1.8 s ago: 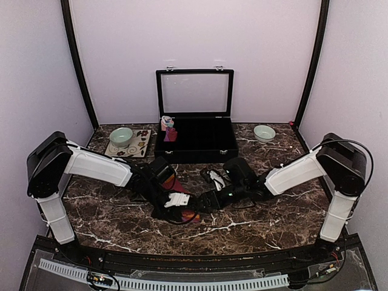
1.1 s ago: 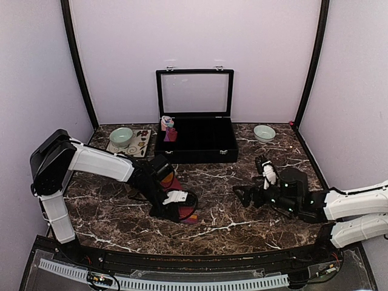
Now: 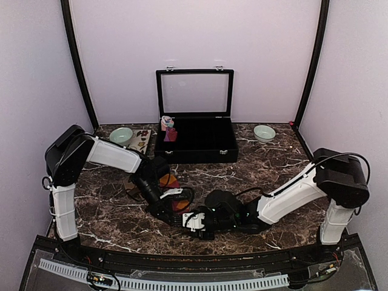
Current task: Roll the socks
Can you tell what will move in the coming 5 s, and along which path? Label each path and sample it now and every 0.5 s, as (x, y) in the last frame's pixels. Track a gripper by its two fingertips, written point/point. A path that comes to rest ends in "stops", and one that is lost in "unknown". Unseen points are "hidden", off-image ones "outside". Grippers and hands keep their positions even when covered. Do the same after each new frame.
robot's left gripper: (172, 224)/(172, 225) (170, 226)/(170, 227) (169, 225)/(167, 228) (157, 211)/(156, 216) (174, 195)/(174, 199) (182, 199)/(182, 202) (175, 184)/(176, 189) (153, 199)/(152, 205) (164, 222)/(161, 229) (170, 225)/(166, 234) (170, 221)/(167, 231)
robot's right gripper: (182, 233)/(182, 221) (179, 233)/(179, 222) (177, 226)/(177, 223) (180, 227)/(180, 225) (186, 230)/(187, 228) (185, 234)/(186, 232) (180, 234)/(181, 233) (178, 232)/(179, 231) stops

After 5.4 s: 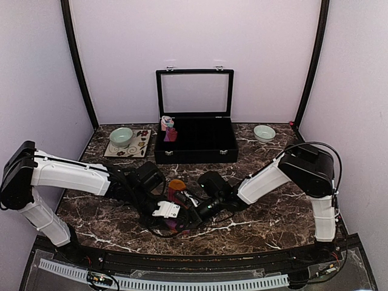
robot's left gripper: (172, 219)/(169, 229) (172, 222)/(170, 228) (172, 224)/(171, 226) (179, 220)/(178, 222) (180, 221)/(180, 222) (180, 221)/(179, 222) (180, 221)/(180, 222) (176, 226)/(176, 227) (174, 227)/(174, 228) (174, 227)/(173, 228) (163, 214)/(162, 218)
robot's right gripper: (181, 231)/(181, 230) (181, 230)/(181, 230) (181, 229)/(182, 229) (182, 218)/(192, 216) (197, 214)/(212, 208) (224, 190)/(245, 184) (211, 230)/(217, 212) (186, 235)/(185, 224) (182, 234)/(181, 222) (184, 232)/(184, 223) (184, 229)/(185, 227)

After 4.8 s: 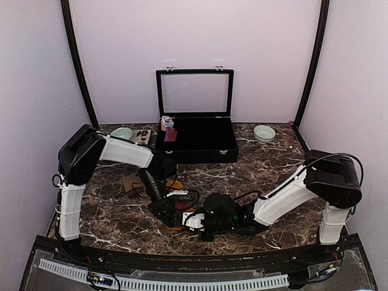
robot's left gripper: (172, 224)/(171, 226) (160, 201)/(160, 207) (159, 224)/(157, 230) (171, 222)/(168, 228) (174, 220)/(171, 227) (175, 213)/(172, 222) (174, 215)/(172, 222) (175, 219)/(174, 220) (180, 218)/(179, 219) stops
robot's right gripper: (184, 229)/(184, 226) (185, 229)/(185, 227) (183, 225)/(183, 224) (184, 225)/(184, 224) (183, 225)/(184, 225) (184, 225)/(184, 225) (184, 225)/(184, 224) (184, 224)/(184, 223) (194, 222)/(198, 217) (208, 224)/(222, 209) (223, 205)/(240, 185)

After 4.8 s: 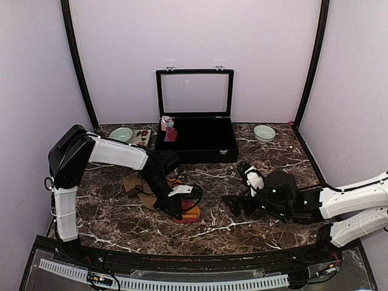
red sock with orange toe and purple cuff: (184, 204) (184, 205) (181, 207) (180, 207) (179, 208) (178, 208) (177, 209) (176, 209) (175, 208) stops
robot's left gripper: (180, 219)/(179, 220) (179, 221)/(179, 222) (176, 226)/(176, 226) (176, 225)/(176, 225) (176, 225)/(175, 226) (174, 224)/(173, 225) (162, 204)/(162, 209) (154, 201)/(153, 207) (162, 219)/(159, 227) (171, 223)/(167, 231) (170, 216)/(167, 225)
robot's right gripper: (223, 198)/(242, 182) (205, 222)/(211, 202) (189, 232)/(188, 219) (184, 234)/(182, 223) (182, 232)/(181, 222) (182, 232)/(182, 226) (183, 232)/(183, 229) (180, 232)/(181, 229) (181, 230)/(181, 229) (180, 227)/(180, 226) (179, 225)/(180, 225)

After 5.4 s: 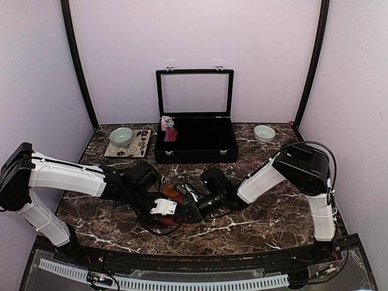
robot's left gripper: (171, 212)/(166, 227) (171, 219)/(170, 223) (176, 220)/(175, 221) (177, 220)/(176, 222) (177, 219)/(176, 221) (176, 220)/(176, 221) (172, 224)/(171, 225) (170, 225)/(170, 226) (170, 226)/(169, 226) (169, 226)/(168, 227) (168, 222)/(166, 225)
robot's right gripper: (179, 225)/(180, 224) (179, 224)/(180, 224) (182, 222)/(190, 217) (198, 215)/(214, 205) (217, 200)/(238, 186) (207, 192)/(226, 174) (209, 184)/(220, 171) (194, 227)/(198, 208) (181, 238)/(180, 222) (176, 233)/(175, 221) (174, 229)/(174, 226)

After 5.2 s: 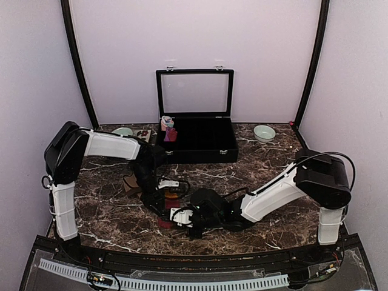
robot's left gripper: (163, 211)/(162, 216) (161, 202)/(161, 207) (171, 198)/(171, 204) (175, 203)/(175, 203) (181, 198)/(181, 199) (175, 191)/(175, 197) (166, 170)/(166, 184) (158, 185)/(156, 197) (161, 218)/(155, 234) (171, 221)/(165, 236) (170, 226)/(168, 230)
robot's right gripper: (174, 229)/(174, 226) (176, 230)/(177, 228) (182, 233)/(182, 230) (176, 232)/(177, 230) (174, 235)/(175, 233) (174, 234)/(174, 232) (176, 234)/(176, 233) (177, 233)/(178, 232) stops

